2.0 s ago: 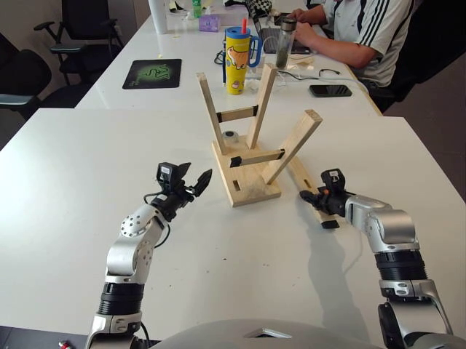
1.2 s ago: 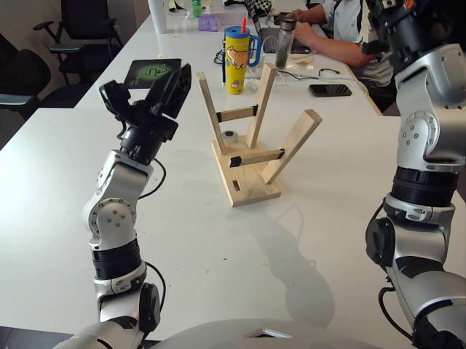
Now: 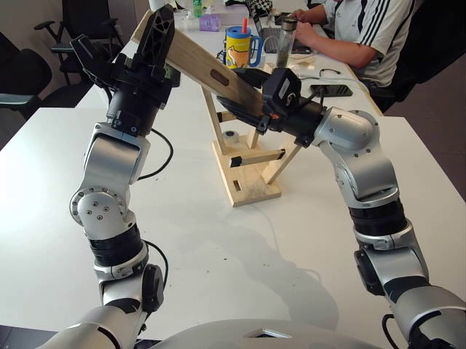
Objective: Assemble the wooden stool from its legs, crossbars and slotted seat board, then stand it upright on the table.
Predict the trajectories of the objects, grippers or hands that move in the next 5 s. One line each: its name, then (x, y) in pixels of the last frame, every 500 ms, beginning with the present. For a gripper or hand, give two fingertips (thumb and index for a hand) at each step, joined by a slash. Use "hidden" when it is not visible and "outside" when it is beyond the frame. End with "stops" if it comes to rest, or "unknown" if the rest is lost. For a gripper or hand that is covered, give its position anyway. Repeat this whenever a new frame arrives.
slotted wooden leg: (204, 69) (204, 75) (175, 80) (160, 93) (167, 105) (192, 149) (189, 159) (195, 158) (204, 156) (211, 153) (213, 153)
left gripper: (159, 12)/(170, 5) (157, 16)/(166, 10) (119, 37)/(131, 33) (111, 50)/(119, 44) (128, 65)/(137, 60) (155, 119)/(165, 113) (153, 131)/(162, 126) (166, 129)/(175, 123) (180, 126)/(191, 120) (191, 122)/(204, 116) (192, 122)/(209, 117)
right gripper: (216, 97)/(234, 70) (215, 102)/(233, 74) (273, 51)/(301, 28) (282, 112)/(303, 111) (280, 109)/(296, 108) (280, 114)/(295, 115) (279, 116)/(294, 117) (280, 118)/(294, 119) stops

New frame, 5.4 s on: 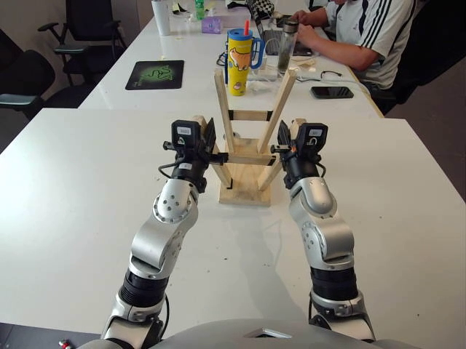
left gripper: (194, 122)/(213, 118) (204, 134)/(225, 134) (214, 146)/(237, 151) (218, 152)/(242, 158) (220, 186)/(240, 193) (210, 162)/(232, 167) (196, 129)/(214, 130) (183, 96)/(196, 93) (182, 77)/(193, 72) (202, 81)/(210, 77) (221, 90)/(227, 86)
right gripper: (282, 121)/(296, 121) (286, 121)/(301, 121) (291, 121)/(305, 122) (293, 123)/(307, 123) (283, 122)/(297, 123) (284, 118)/(299, 119) (288, 101)/(300, 102) (292, 85)/(302, 85) (291, 77)/(301, 76) (282, 81)/(295, 80) (276, 86)/(291, 84)
hand on the right: (300, 28)/(295, 32) (301, 28)/(296, 32) (302, 28)/(297, 32) (302, 28)/(297, 32) (296, 24)/(291, 28) (300, 27)/(295, 31) (319, 41)/(314, 42) (338, 54)/(333, 54) (350, 67)/(345, 66) (351, 77)/(346, 77) (348, 76)/(343, 77)

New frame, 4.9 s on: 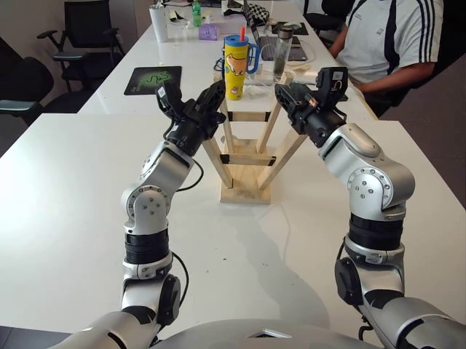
slotted wooden leg: (215, 151) (238, 160) (275, 188) (276, 188) (276, 188) (274, 189) (273, 188) (268, 177) (269, 173) (262, 176) (230, 193)
wooden stool body: (250, 147) (253, 151) (239, 161) (238, 161) (238, 162) (239, 163) (238, 162) (231, 155) (230, 152) (229, 154) (221, 164)
left gripper: (217, 84)/(224, 80) (235, 114)/(242, 110) (237, 137)/(243, 136) (237, 104)/(244, 100) (218, 86)/(225, 82) (186, 79)/(193, 75) (173, 76)/(180, 73) (173, 78)/(180, 75) (171, 75)/(178, 72) (169, 73)/(176, 69) (170, 71)/(177, 68)
right gripper: (275, 85)/(291, 84) (277, 88)/(292, 87) (263, 114)/(277, 113) outside outside (256, 0)/(285, 0) (224, 80)/(235, 57) (220, 144)/(224, 120) (277, 13)/(298, 12) (295, 71)/(308, 65) (257, 105)/(263, 96)
hand on the left: outside outside (289, 14)/(283, 13) (293, 15)/(287, 14) outside outside (296, 12)/(290, 11) (298, 19)/(292, 18) outside (290, 15)/(284, 14) (288, 15)/(282, 15)
hand on the right: (352, 86)/(347, 87) (332, 36)/(327, 39) (298, 20)/(292, 25) (298, 24)/(292, 29) outside outside (300, 25)/(295, 31) (299, 25)/(294, 31) outside (302, 22)/(296, 27) (298, 24)/(292, 28)

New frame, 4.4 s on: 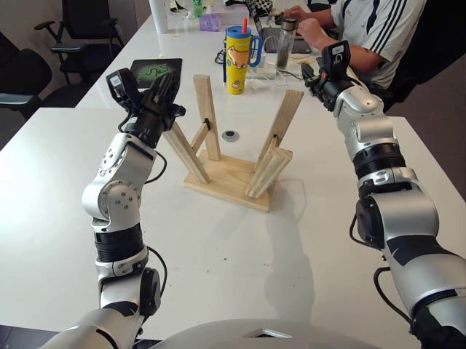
slotted wooden leg: (269, 173) (237, 189) (180, 221) (166, 229) (171, 224) (191, 161) (193, 161) (194, 161) (178, 132) (179, 130) (181, 129)
wooden stool body: (230, 152) (223, 162) (214, 193) (213, 201) (217, 198) (234, 161) (236, 161) (237, 161) (232, 153) stops
left gripper: (169, 73)/(176, 70) (170, 71)/(177, 68) (155, 66)/(162, 63) (114, 90)/(122, 89) (130, 134)/(137, 135) (135, 131)/(142, 132) (182, 172)/(188, 178) (216, 185)/(222, 190) (202, 161)/(208, 167) (179, 162)/(185, 164) (172, 174)/(177, 175)
right gripper: (302, 65)/(317, 59) (265, 99)/(272, 90) (237, 161)/(236, 147) (219, 141)/(222, 128) (201, 134)/(208, 126) (261, 96)/(275, 92) (284, 75)/(298, 72) (297, 63)/(312, 60) (269, 105)/(274, 90) (289, 121)/(297, 111) (290, 149)/(298, 144)

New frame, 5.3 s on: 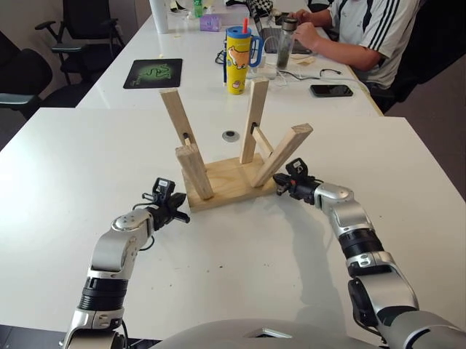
slotted wooden leg: (182, 129) (195, 127) (196, 127) (196, 128) (200, 133) (204, 139) (206, 143) (206, 145) (206, 145) (207, 142) (209, 133)
wooden stool body: (232, 154) (237, 157) (240, 156) (237, 155) (238, 151) (238, 147) (239, 145) (239, 146) (239, 147) (240, 134) (243, 102)
left gripper: (181, 193)/(186, 194) (186, 192)/(190, 193) (187, 200)/(191, 202) (185, 195)/(189, 197) (184, 182)/(188, 184) (183, 170)/(188, 172) (183, 167)/(187, 168) (183, 176)/(188, 177) (186, 178)/(190, 179) (186, 159)/(191, 160) (180, 115)/(185, 116)
right gripper: (273, 176)/(280, 174) (279, 192)/(284, 190) (282, 195)/(287, 193) (280, 194)/(285, 192) (284, 180)/(289, 178) (289, 166)/(293, 163) (291, 160)/(295, 158) (291, 167)/(295, 165) (287, 168)/(292, 166) (289, 147)/(295, 144) (303, 99)/(308, 96)

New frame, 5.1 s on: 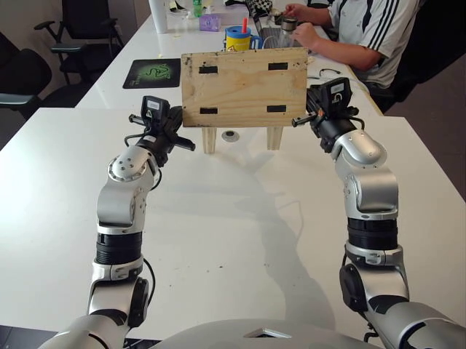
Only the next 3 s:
slotted wooden leg: (209, 131) (170, 145) (151, 145) stops
wooden stool body: (243, 96) (204, 124) (191, 127) stops
left gripper: (178, 106)/(183, 108) (240, 74)/(247, 74) (195, 44)/(202, 42) (135, 113)/(140, 111) (174, 161)/(178, 159) (179, 165)/(183, 163) (180, 165)/(184, 163)
right gripper: (306, 89)/(311, 86) (261, 73)/(269, 71) (291, 82)/(296, 81) (331, 137)/(335, 137) (312, 165)/(317, 165) (306, 164)/(311, 164) (304, 164)/(308, 164)

